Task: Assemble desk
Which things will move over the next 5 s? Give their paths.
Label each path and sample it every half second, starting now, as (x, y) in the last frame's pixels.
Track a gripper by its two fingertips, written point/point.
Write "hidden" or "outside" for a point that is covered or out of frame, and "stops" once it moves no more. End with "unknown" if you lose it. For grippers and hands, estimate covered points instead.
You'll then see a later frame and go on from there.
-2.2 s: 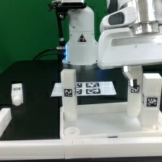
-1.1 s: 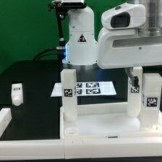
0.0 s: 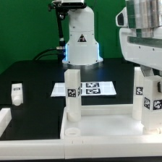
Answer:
gripper: (153, 86)/outside (149, 86)/outside (138, 85)/outside (139, 89)/outside (148, 88)/outside (151, 88)/outside (152, 88)/(160, 92) (140, 88)/outside (142, 89)/outside (149, 89)/outside (154, 88)/outside

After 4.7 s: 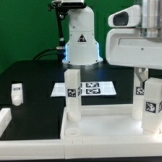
gripper: (149, 89)/outside (156, 89)/outside (147, 88)/outside (139, 90)/outside (138, 92)/outside (146, 91)/(161, 93) (150, 90)/(158, 94) (152, 91)/(152, 95) (145, 89)/outside (138, 90)/outside (142, 92)/outside

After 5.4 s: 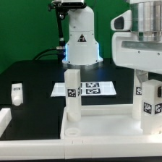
white square tabletop: (114, 124) (114, 124) (114, 124) (114, 124) (114, 124) (114, 124) (114, 124) (113, 123) (108, 122) (106, 121) (106, 121)
white table leg: (152, 107) (153, 107) (153, 108) (153, 108) (153, 108) (152, 108) (152, 108) (152, 108) (147, 107) (146, 107) (146, 107)
gripper: (149, 91)/(161, 95) (155, 91)/(158, 95) (146, 90)/(161, 96) (139, 90)/outside (143, 91)/outside (148, 91)/outside (149, 90)/(158, 94) (155, 90)/(155, 95) (154, 89)/(151, 99) (151, 76)/(150, 85) (138, 73)/(146, 79)

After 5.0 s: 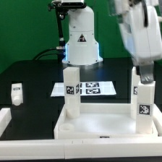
white table leg: (17, 94) (17, 94) (17, 94) (17, 94) (17, 94) (17, 94) (17, 94) (17, 94) (17, 94) (17, 94) (14, 95)
gripper: (138, 73)/(146, 79) (106, 64)/(123, 65) (89, 61)/(116, 58) (69, 57)/(99, 51) (41, 66)/(70, 59) (20, 67)/(49, 61) (10, 82)/(36, 78) (8, 87)/(33, 84) (8, 95)/(31, 92) (4, 95)/(27, 92) (4, 94)/(19, 92)

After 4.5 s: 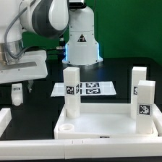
white table leg: (17, 94) (14, 95) (23, 94) (27, 93) (32, 91) (36, 90) (39, 92) (41, 94) (41, 95) stops
gripper: (4, 95)/(27, 92) (4, 94)/(19, 92) (17, 94)/(26, 92) (27, 93)/(35, 90) (36, 91)/(39, 87) (40, 89)/(39, 85) (41, 88)/(37, 84) (47, 92)/(40, 88) (47, 92)/(37, 88) (46, 89)/(32, 80) (42, 90)/(39, 80)

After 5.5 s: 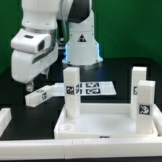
white table leg: (146, 107) (146, 107) (146, 107) (147, 106) (148, 105) stops
white table leg: (72, 91) (72, 91) (72, 91) (70, 92) (68, 93) stops
white table leg: (138, 91) (138, 91) (138, 91) (136, 91) (133, 90) stops
white table leg: (40, 95) (40, 95) (40, 95) (40, 95) (40, 95) (40, 95) (40, 95) (40, 95) (40, 95) (41, 95) (40, 91)
gripper: (32, 89)/(41, 80) (30, 89)/(50, 83) (29, 89)/(52, 87) (29, 91)/(51, 92) (26, 88)/(45, 90) (28, 86)/(46, 88) (25, 90)/(42, 93) (25, 91)/(43, 94) (27, 92)/(44, 95) (29, 94)/(43, 96) (31, 86)/(39, 87)

